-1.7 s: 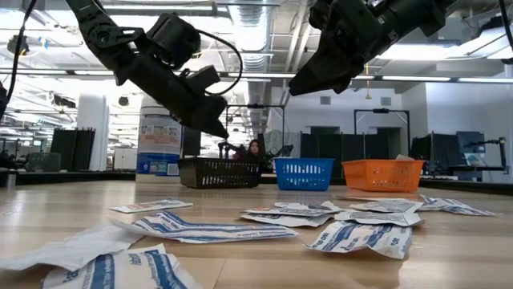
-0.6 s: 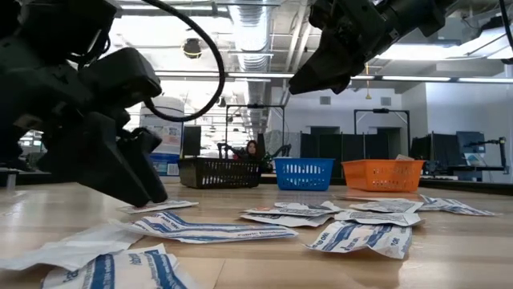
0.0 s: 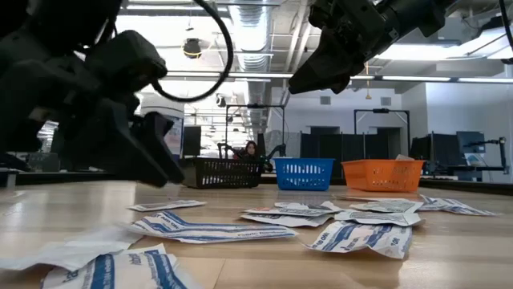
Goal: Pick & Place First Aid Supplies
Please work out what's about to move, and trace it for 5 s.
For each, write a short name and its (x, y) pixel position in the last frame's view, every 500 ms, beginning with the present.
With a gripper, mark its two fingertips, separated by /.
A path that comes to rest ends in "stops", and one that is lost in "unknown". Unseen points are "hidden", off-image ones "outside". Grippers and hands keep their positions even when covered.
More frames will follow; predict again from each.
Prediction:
white packet with orange label: (167, 206) (180, 204) (201, 187) (220, 162) (227, 150) (228, 151) (231, 155) (241, 159) (241, 142) (246, 143) (240, 132)
left gripper: (162, 185)/(181, 181) (187, 203)/(197, 194) (204, 190)/(209, 184) (221, 163)/(225, 159) (228, 150)/(231, 146) (227, 150)/(231, 146) (228, 150)/(232, 145) (227, 152)/(232, 144) (220, 162)/(226, 152) (223, 157)/(229, 145) (226, 153)/(233, 140)
right gripper: (289, 83)/(292, 93) (289, 83)/(292, 93) (279, 97)/(284, 107) (248, 124)/(259, 134) (229, 137)/(242, 147) (229, 139)/(239, 146) (232, 144)/(238, 149) (240, 145)/(245, 150) (239, 124)/(243, 128) (244, 127)/(248, 131) (238, 116)/(242, 122)

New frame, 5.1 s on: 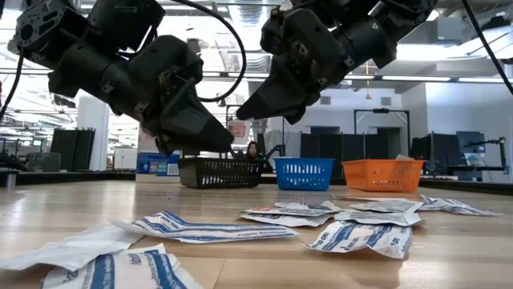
white packet with orange label: (238, 129) (235, 126) (235, 125) (234, 123) (234, 120) (235, 118) (235, 117) (235, 117) (235, 115) stops
left gripper: (227, 152)/(233, 139) (235, 133)/(239, 126) stops
right gripper: (236, 113)/(240, 120) (234, 109)/(238, 116) (240, 106)/(248, 118) (239, 100)/(245, 122) (240, 103)/(245, 125) (241, 108)/(247, 127) (237, 100)/(247, 119) (232, 92)/(247, 108) (233, 94)/(245, 101) (234, 84)/(242, 89) (240, 71)/(245, 78)

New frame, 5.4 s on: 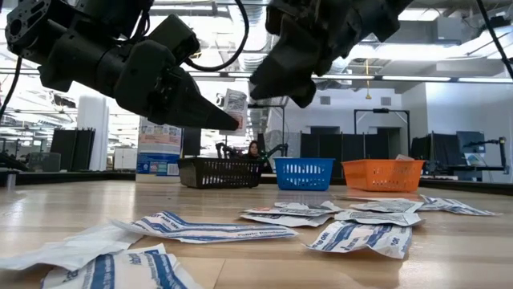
white packet with orange label: (233, 112) (241, 92) (244, 88) (247, 84) (247, 81) (248, 79) (247, 79) (247, 77) (247, 76) (252, 74) (273, 64)
left gripper: (236, 130)/(239, 124) (244, 108)/(246, 102) (248, 102)/(250, 96) (251, 96)/(253, 90) (252, 92)/(254, 87) (252, 90)/(255, 84) (253, 90)/(255, 84) (253, 89)/(256, 84) (253, 91)/(256, 85) (253, 92)/(254, 87) (250, 90)/(248, 85)
right gripper: (249, 79)/(252, 96) (240, 69)/(251, 91) (237, 72)/(246, 83) (235, 73)/(243, 77) (234, 71)/(242, 75) (234, 70)/(241, 74) (232, 71)/(239, 75) (232, 66)/(239, 71) (239, 61)/(245, 66) (249, 62)/(254, 66) (273, 51)/(278, 55)

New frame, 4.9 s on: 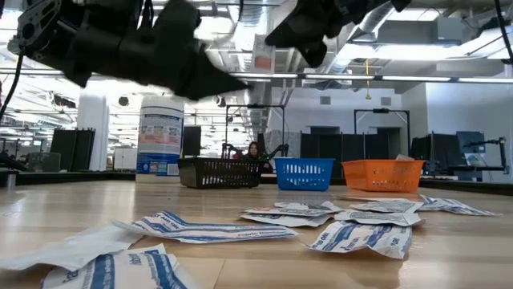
white packet with orange label: (264, 54) (311, 103) hidden hidden hidden hidden hidden hidden hidden hidden hidden
thin white bandage packet: (371, 198) (371, 198) (371, 198) (371, 198) (371, 198) (371, 198) (371, 198) (371, 197) (368, 190) (334, 147) (308, 136)
right gripper: (265, 41)/(269, 46) (309, 89)/(313, 92) (356, 137)/(361, 137) (369, 145)/(374, 146) (358, 127)/(364, 129) (348, 109)/(354, 112) (337, 149)/(344, 153) (329, 183)/(336, 187) (330, 192)/(338, 196) (307, 152)/(312, 155) (286, 130)/(291, 132)

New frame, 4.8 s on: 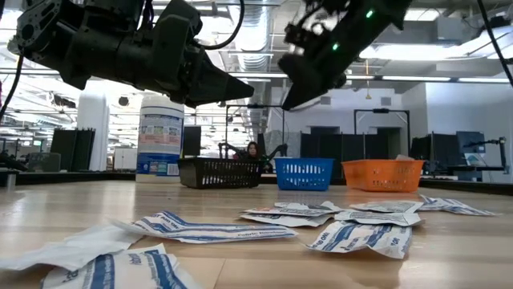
thin white bandage packet: (301, 108) (311, 150) hidden hidden hidden hidden hidden hidden hidden hidden hidden
blue-striped bandage packet: (454, 206) (454, 206) (454, 206) (454, 206) (447, 205) (441, 204) (389, 171) (309, 137) (307, 161) hidden hidden
white sachet with black print: (387, 206) (387, 206) (387, 206) (387, 206) (386, 206) (384, 206) (373, 205) (357, 202) stops
right gripper: (282, 108)/(286, 111) (286, 135)/(291, 137) (309, 105)/(314, 107) (389, 112)/(395, 115) (423, 168)/(433, 173) (431, 196)/(443, 202) (381, 163)/(390, 167) (310, 128)/(315, 131) (308, 155)/(315, 157) (306, 155)/(316, 156) (301, 139)/(308, 144)

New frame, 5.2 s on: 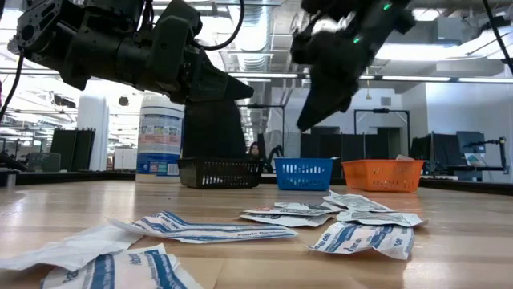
white sachet with black print: (357, 202) (357, 202) (357, 202) (351, 201) (345, 201) (330, 155) (333, 131) (335, 108) (308, 173) (283, 194) (282, 192)
crinkled white sachet: (309, 207) (309, 207) (309, 207) (303, 207) (297, 206) (282, 206) (282, 206) (282, 206) (281, 205) (277, 204) (274, 204)
left gripper: (251, 96)/(254, 90) (251, 96)/(254, 90) (252, 96)/(254, 89) (252, 96)/(254, 89) (252, 96)/(254, 89) (252, 96)/(254, 89) (251, 94)/(254, 87) (251, 93)/(254, 85) (249, 120)/(254, 108) (251, 178)/(257, 168) (260, 170)/(265, 162)
right gripper: (297, 125)/(302, 132) (337, 151)/(345, 154) (345, 189)/(358, 193) (343, 195)/(354, 197) (340, 200)/(350, 202) (326, 145)/(335, 149) (332, 121)/(341, 126) (337, 97)/(346, 103) (307, 163)/(316, 169) (282, 188)/(290, 195) (281, 185)/(288, 193)

